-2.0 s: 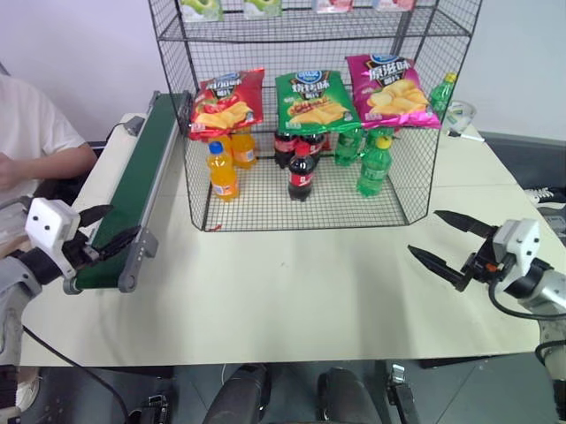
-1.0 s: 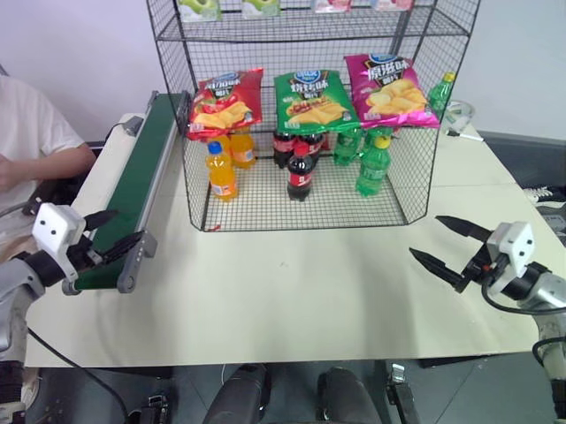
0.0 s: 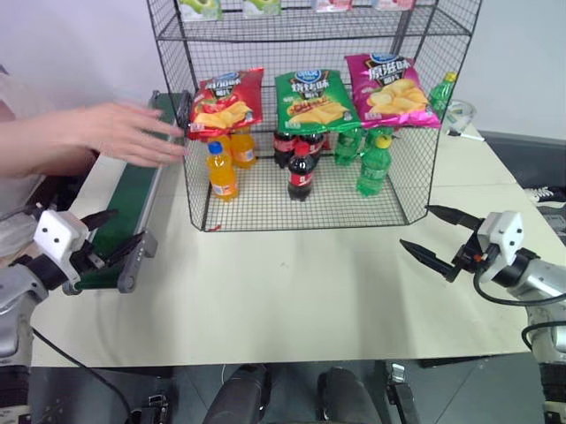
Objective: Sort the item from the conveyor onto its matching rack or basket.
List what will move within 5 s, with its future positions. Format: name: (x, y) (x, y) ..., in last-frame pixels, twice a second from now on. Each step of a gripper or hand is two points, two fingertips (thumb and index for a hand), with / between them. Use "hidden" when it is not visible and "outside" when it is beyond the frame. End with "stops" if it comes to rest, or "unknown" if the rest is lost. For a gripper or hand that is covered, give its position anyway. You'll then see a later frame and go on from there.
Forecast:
red chip bag: (226, 104) (203, 101) (180, 97) (161, 98) (153, 115) (146, 133) (138, 150) (128, 171) (115, 199) (103, 228) (94, 240)
left gripper: (119, 210)/(146, 232) (121, 211)/(149, 233) (124, 211)/(152, 234) (127, 215)/(154, 237) (104, 228)/(131, 250) (81, 241)/(108, 264) (60, 253)/(88, 276) (63, 269)/(90, 290) (66, 268)/(94, 289) (69, 266)/(97, 287) (75, 266)/(92, 280)
right gripper: (425, 206)/(399, 239) (417, 206)/(392, 240) (408, 206)/(386, 241) (402, 206)/(380, 241) (380, 210)/(364, 247) (359, 215)/(347, 254) (342, 216)/(334, 257) (345, 214)/(335, 253) (346, 212)/(336, 251) (347, 210)/(335, 249) (352, 208)/(339, 246)
human hand: (162, 113)/(184, 132) (158, 110)/(174, 124) (155, 107)/(165, 116) (149, 107)/(154, 113) (99, 125)/(105, 132) (50, 142)/(57, 150) (11, 156)/(18, 165) stops

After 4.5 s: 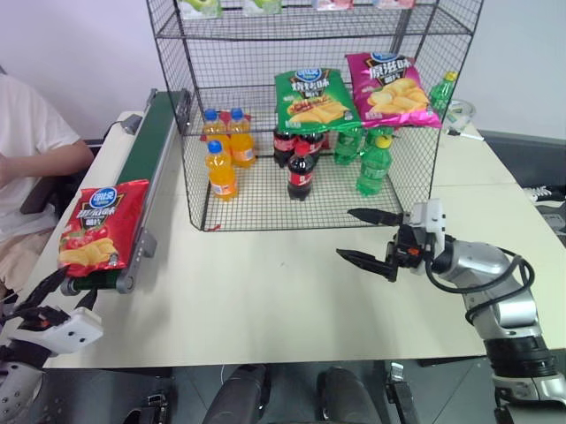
red chip bag: (103, 228) (94, 240) (86, 251) (120, 200) (177, 124) (212, 88) (212, 89) (228, 93) (229, 94) (229, 95) (232, 91)
left gripper: (69, 266)/(97, 287) (75, 266)/(92, 280) (81, 267)/(88, 273) (104, 203)/(108, 208) (147, 119)/(150, 125) (188, 79)/(193, 85) (210, 95)/(217, 97) (230, 95)/(235, 97) (233, 95)/(238, 97) (235, 95)/(241, 97) (240, 86)/(246, 89)
right gripper: (347, 210)/(335, 249) (352, 208)/(339, 246) (357, 206)/(343, 243) (372, 191)/(350, 225) (392, 170)/(358, 201) (386, 167)/(353, 199) stops

